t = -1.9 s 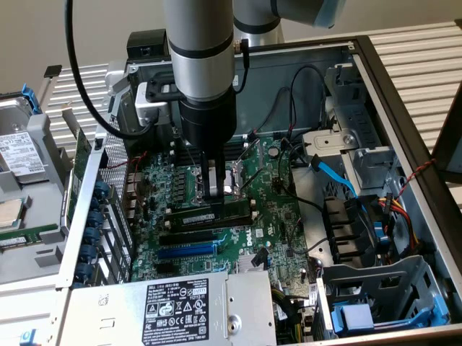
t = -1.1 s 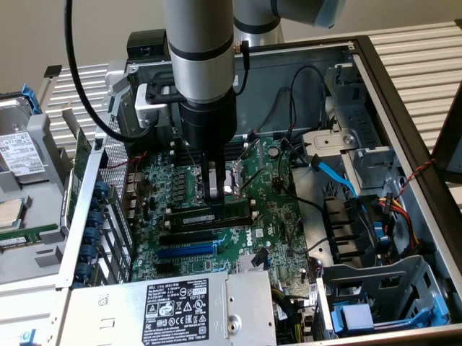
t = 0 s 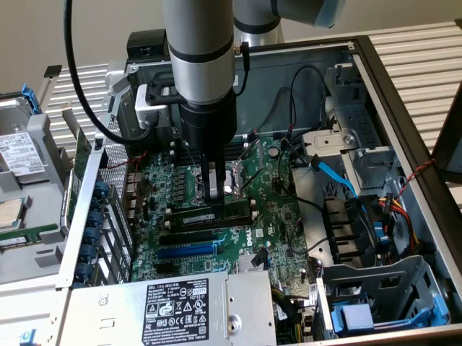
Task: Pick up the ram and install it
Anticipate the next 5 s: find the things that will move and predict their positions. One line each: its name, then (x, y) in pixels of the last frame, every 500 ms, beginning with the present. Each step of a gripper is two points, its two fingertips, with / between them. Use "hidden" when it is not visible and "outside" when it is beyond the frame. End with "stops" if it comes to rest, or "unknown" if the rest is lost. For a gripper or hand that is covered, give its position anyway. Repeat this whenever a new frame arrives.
black robot gripper: (217, 215)/(216, 210) (217, 215)/(216, 210) (217, 214)/(216, 209) (217, 211)/(216, 205) (217, 209)/(216, 202) (217, 208)/(216, 201) (216, 208)/(215, 201) (216, 208)/(215, 201) (215, 208)/(214, 201) (213, 206)/(212, 202) (211, 205)/(211, 202)

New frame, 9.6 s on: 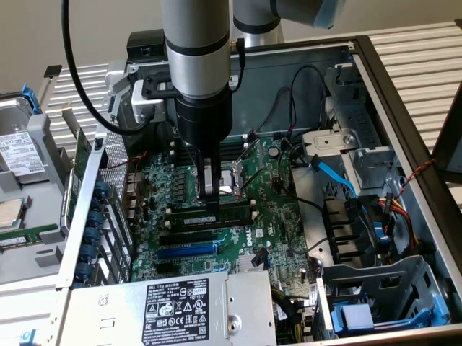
black robot gripper: (212, 212)/(212, 208) (212, 212)/(212, 209) (212, 212)/(212, 209) (212, 213)/(212, 209) (212, 213)/(212, 209) (212, 214)/(211, 210) (211, 214)/(210, 210) (210, 211)/(209, 207) (209, 206)/(209, 202) (209, 202)/(209, 199) (209, 200)/(209, 196)

